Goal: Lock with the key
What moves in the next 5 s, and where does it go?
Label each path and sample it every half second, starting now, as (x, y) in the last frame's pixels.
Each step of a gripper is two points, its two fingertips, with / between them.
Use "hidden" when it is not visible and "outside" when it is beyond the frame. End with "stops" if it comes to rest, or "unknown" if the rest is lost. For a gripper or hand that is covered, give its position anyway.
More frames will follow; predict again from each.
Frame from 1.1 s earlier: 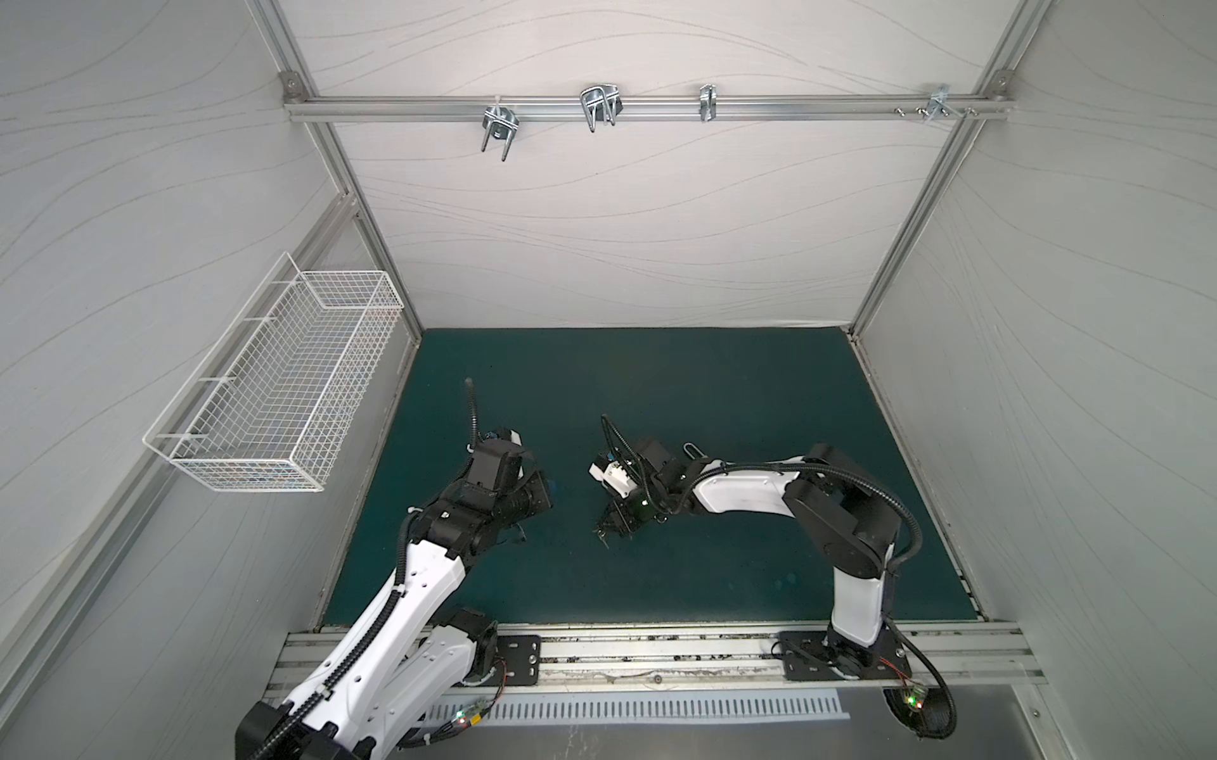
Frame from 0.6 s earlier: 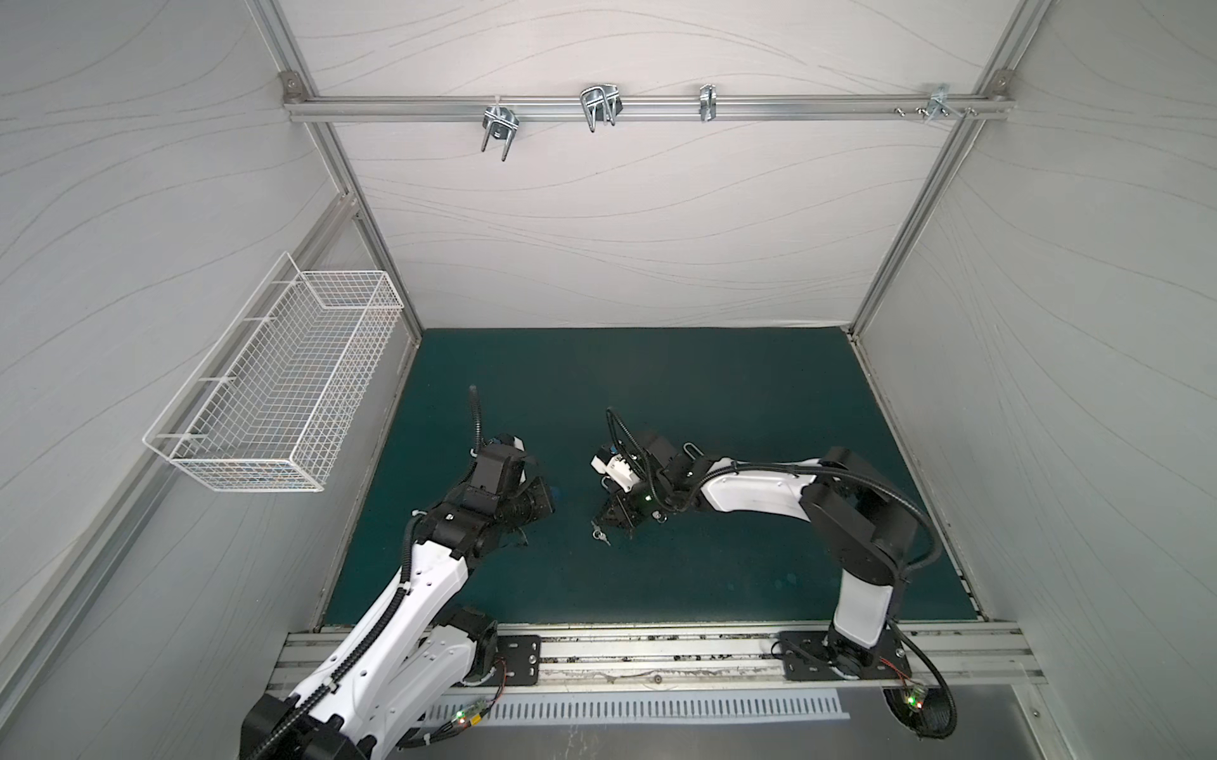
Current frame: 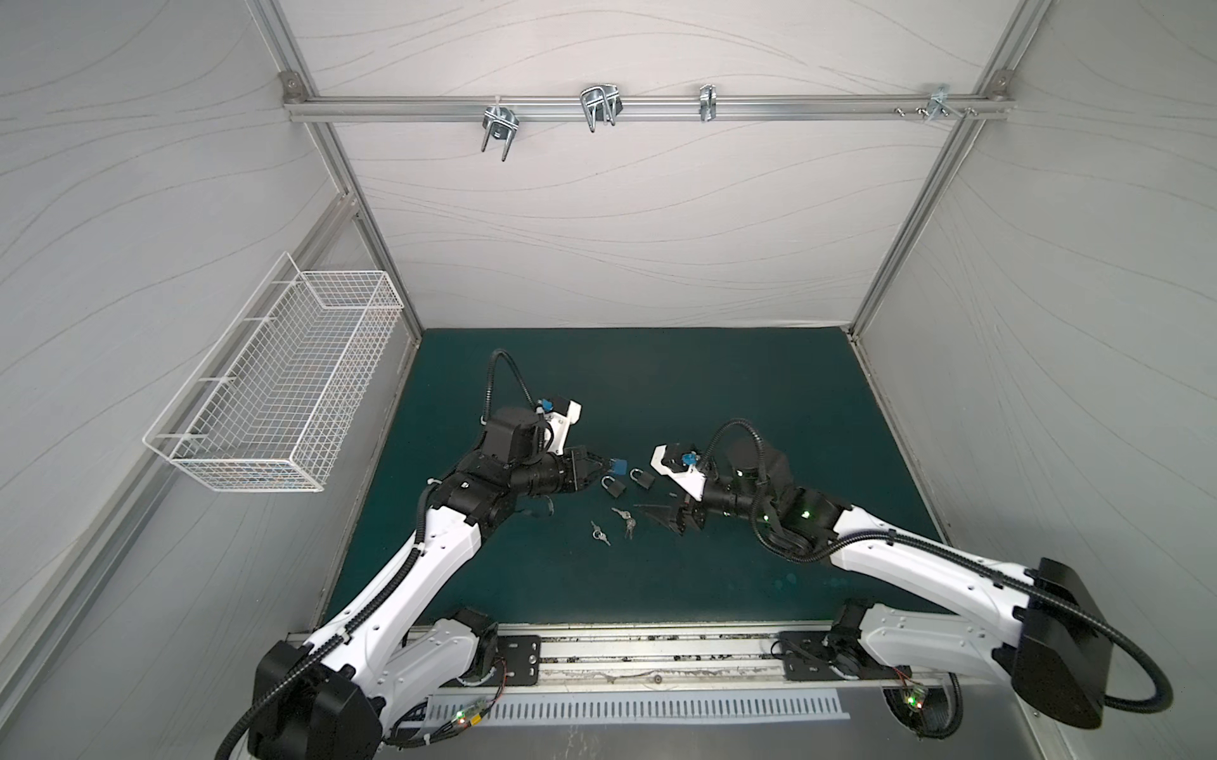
blue padlock: (616, 467) (645, 475) (646, 479) (649, 473) (650, 469) hidden hidden hidden hidden (584, 496) (584, 496)
left gripper: (610, 473)/(610, 460) (639, 481)/(639, 469) (641, 483)/(641, 471) (627, 472)/(628, 453) (593, 476)/(591, 453) (542, 494)/(532, 471) (532, 498)/(523, 475) (532, 498)/(523, 475) (530, 498)/(521, 475) (521, 471)/(512, 446) (536, 462)/(525, 437)
right gripper: (641, 507)/(646, 515) (639, 488)/(645, 496) (639, 486)/(646, 494) (645, 475)/(652, 483) (649, 485)/(658, 494) (610, 517)/(622, 522) (580, 502)/(593, 513) (574, 500)/(590, 513) (574, 500)/(590, 513) (626, 452)/(643, 475) (772, 420)/(780, 439)

